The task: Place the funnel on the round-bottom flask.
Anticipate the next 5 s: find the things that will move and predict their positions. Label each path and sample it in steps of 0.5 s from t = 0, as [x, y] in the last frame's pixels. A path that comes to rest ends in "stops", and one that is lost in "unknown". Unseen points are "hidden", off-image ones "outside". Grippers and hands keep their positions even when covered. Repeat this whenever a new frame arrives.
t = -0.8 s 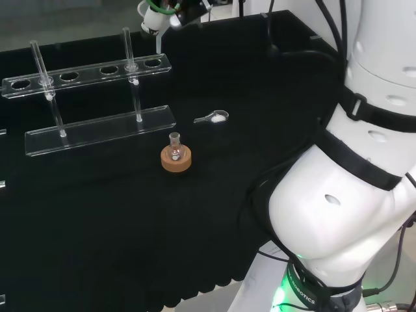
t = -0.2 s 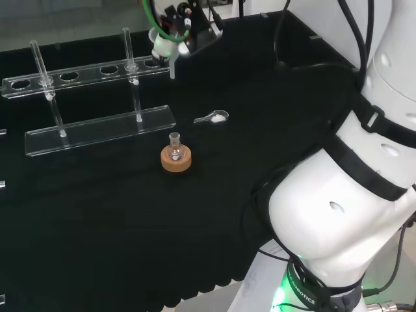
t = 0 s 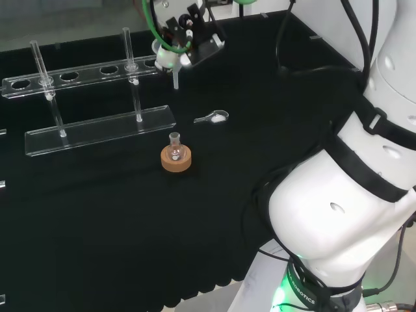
translucent plastic funnel: [175, 66] [175, 83] [173, 98] [174, 105] [171, 108] [168, 110] [173, 111] [174, 113] [172, 117] [171, 122] [173, 124]
robot's hand: [167, 55] [168, 75] [167, 90] [168, 99] [161, 99] [158, 105] [169, 105] [169, 105] [167, 110] [166, 116] [168, 120]

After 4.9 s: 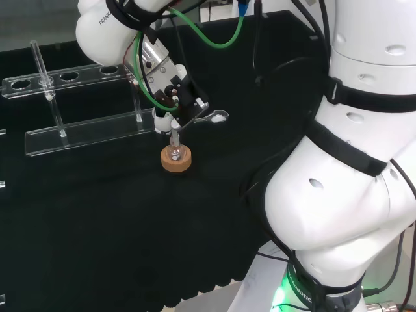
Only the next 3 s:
robot's hand: [168, 120] [168, 122] [169, 123] [168, 124] [170, 122] [153, 114] [148, 105]

